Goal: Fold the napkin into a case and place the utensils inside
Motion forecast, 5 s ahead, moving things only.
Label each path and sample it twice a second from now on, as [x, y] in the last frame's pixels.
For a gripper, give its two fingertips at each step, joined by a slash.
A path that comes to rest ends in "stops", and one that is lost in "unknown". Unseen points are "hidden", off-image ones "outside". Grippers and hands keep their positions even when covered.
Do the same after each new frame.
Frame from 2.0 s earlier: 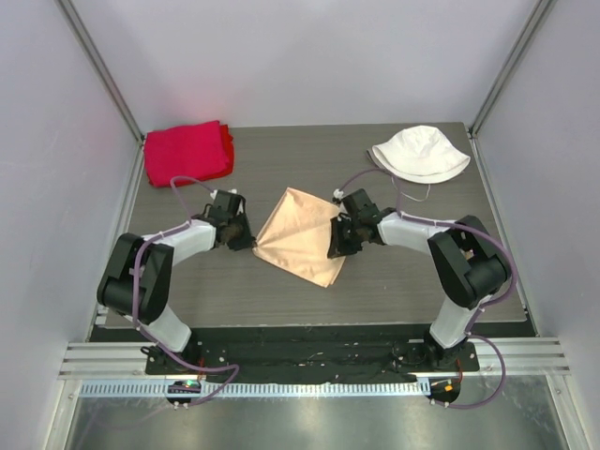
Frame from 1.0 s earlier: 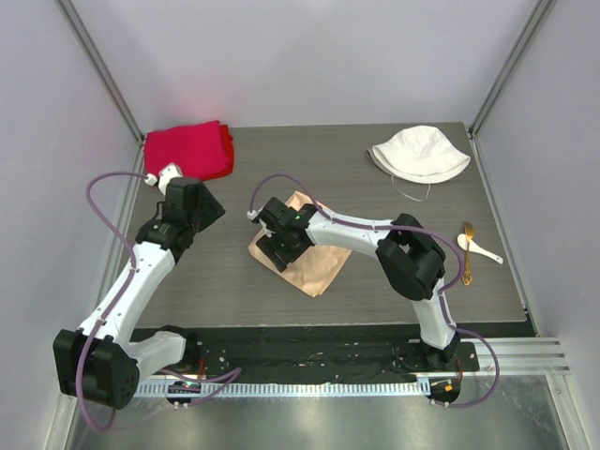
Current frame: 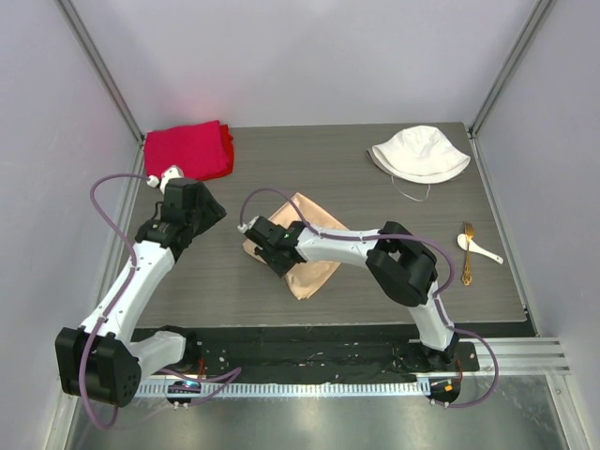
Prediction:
peach satin napkin: [301, 245] [292, 254] [295, 256] [301, 255] [303, 256] [304, 257] [305, 259] [305, 257] [308, 257] [311, 256] [313, 257]
robot's left gripper: [206, 220]/[222, 209] [211, 225]/[227, 214] [226, 247]/[241, 236] [250, 257]/[263, 242] [260, 256]/[271, 245] [265, 254]/[270, 249] [268, 252]/[269, 251] [271, 246]/[272, 246] [277, 244]/[277, 244] [289, 241]/[290, 240] [296, 243]/[297, 243]
robot's right gripper: [281, 272]/[285, 267] [264, 277]/[265, 277] [276, 270]/[276, 270] [269, 261]/[269, 262] [272, 266]/[272, 266] [273, 268]/[273, 268] [276, 261]/[285, 262] [293, 259]/[293, 259] [290, 256]/[290, 256] [292, 255]/[292, 255] [305, 252]/[305, 252]

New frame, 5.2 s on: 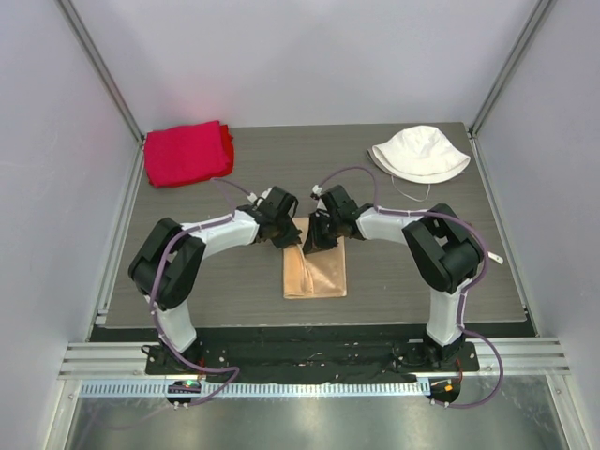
robot's left gripper: [299, 242]/[300, 242] [302, 243]/[303, 243] [305, 245]/[306, 244] [309, 244]/[310, 243] [310, 244]/[311, 243] [310, 244]/[311, 243] [310, 243]/[311, 243] [300, 240]/[314, 235] [268, 216]/[279, 213] [263, 230]/[271, 228] [272, 223]/[280, 221]
robot's right gripper: [304, 253]/[304, 253] [306, 251]/[306, 251] [316, 248]/[316, 248] [316, 248]/[316, 248] [323, 245]/[323, 245] [313, 266]/[313, 266] [310, 271]/[310, 271] stops

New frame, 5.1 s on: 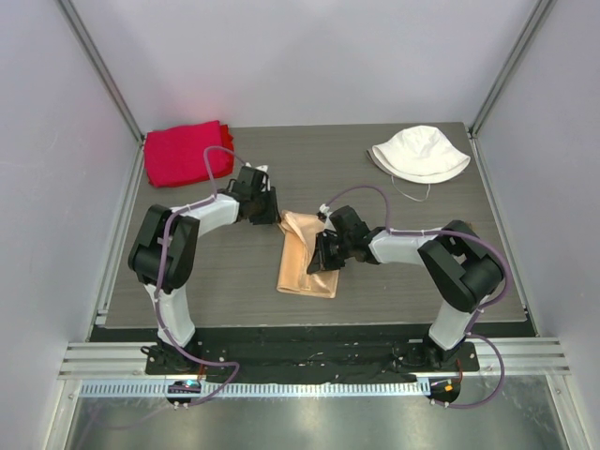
peach satin napkin: [310, 255] [310, 255] [314, 255] [321, 256] [325, 256] [329, 257] stops
robot's left gripper: [273, 222]/[281, 221] [279, 223]/[285, 222] [290, 221]/[290, 221] [295, 226]/[295, 226] [305, 223]/[305, 223] [313, 230]/[314, 230] [312, 229]/[316, 229] [310, 226]/[318, 225] [320, 213]/[324, 212] [328, 209]/[332, 209] [316, 211]/[324, 211]
robot's right gripper: [309, 272]/[309, 272] [309, 272]/[309, 272] [310, 271]/[310, 271] [329, 244]/[329, 244] [329, 240]/[329, 240] [328, 238]/[328, 238] [333, 235]/[333, 235] [341, 228]/[341, 228] [336, 224]/[336, 224] [332, 220]/[332, 220] [330, 214]/[330, 214]

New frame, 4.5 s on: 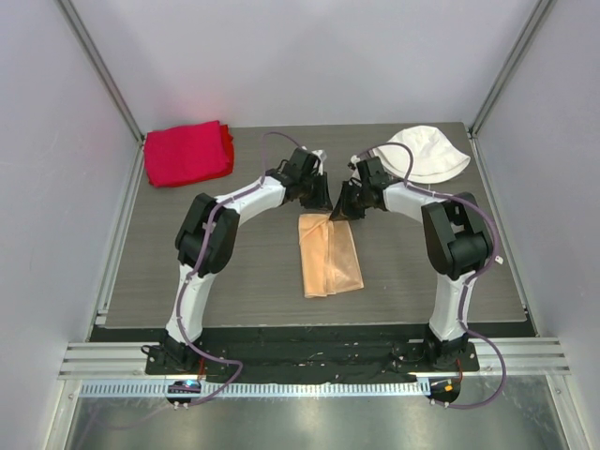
robot's left gripper: [328, 209]/[332, 208] [314, 209]/[323, 210] [322, 212]/[333, 216] [320, 217]/[332, 221] [316, 217]/[323, 220] [313, 213]/[314, 213] [309, 212]/[309, 212] [302, 210]/[316, 217] [303, 213]/[306, 214] [309, 221]/[310, 221] [310, 221]/[313, 221]
robot's right gripper: [331, 219]/[331, 219] [331, 215]/[331, 215] [340, 226]/[341, 226] [338, 228]/[338, 228] [338, 231]/[338, 231] [339, 234]/[339, 234] [338, 234]/[338, 234] [338, 234]/[338, 234] [338, 234]/[339, 234] [338, 234]/[338, 234] [334, 236]/[334, 236]

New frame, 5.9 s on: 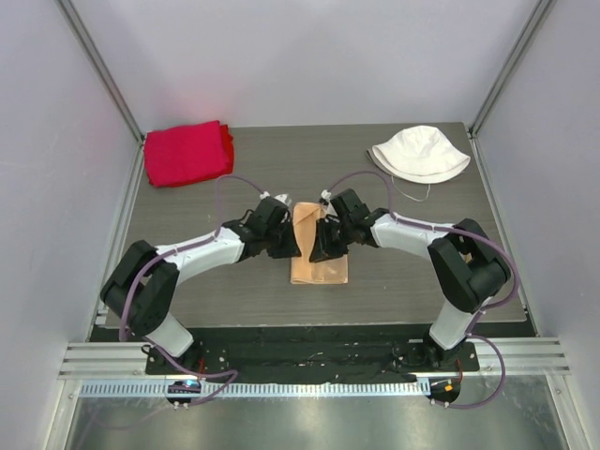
robot's left gripper: [300, 255]/[301, 255] [314, 271]/[322, 275] [315, 274]/[321, 280] [314, 275]/[319, 280] [309, 276]/[314, 281] [307, 271]/[314, 279] [302, 277]/[308, 285] [312, 273]/[312, 273] [321, 278]/[322, 278] stops
robot's right gripper: [311, 259]/[315, 259] [325, 267]/[325, 267] [321, 272]/[321, 272] [321, 274]/[321, 274] [320, 274]/[320, 274] [320, 274]/[320, 274] [320, 274]/[320, 274] [320, 275]/[320, 275] [320, 275]/[320, 275] [324, 266]/[324, 266] [315, 270]/[315, 270]

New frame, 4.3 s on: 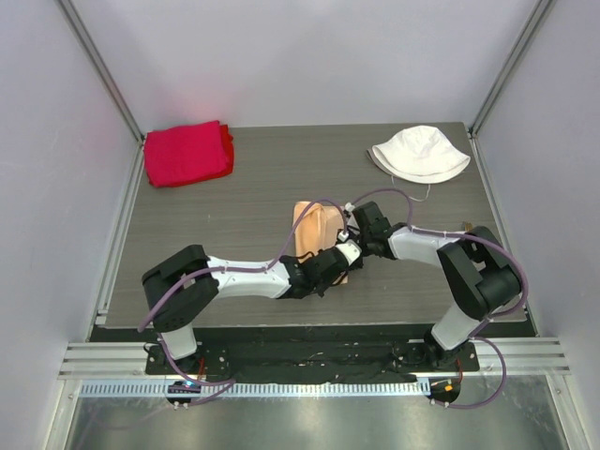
robot's left gripper: [322, 278]/[323, 278] [320, 278]/[321, 278] [310, 252]/[315, 255] [301, 270]/[304, 271] [297, 274]/[299, 275] [299, 275]/[301, 275] [296, 274]/[298, 274] [295, 278]/[299, 278] [303, 270]/[311, 273] [300, 277]/[302, 278] [291, 275]/[292, 275]
robot's right gripper: [325, 271]/[325, 271] [315, 268]/[316, 268] [313, 270]/[313, 270] [312, 270]/[313, 270] [304, 255]/[309, 257] [309, 265]/[310, 266] [308, 263]/[309, 264] [318, 237]/[322, 239] [337, 252]/[339, 252] [321, 258]/[321, 258] [291, 250]/[291, 251]

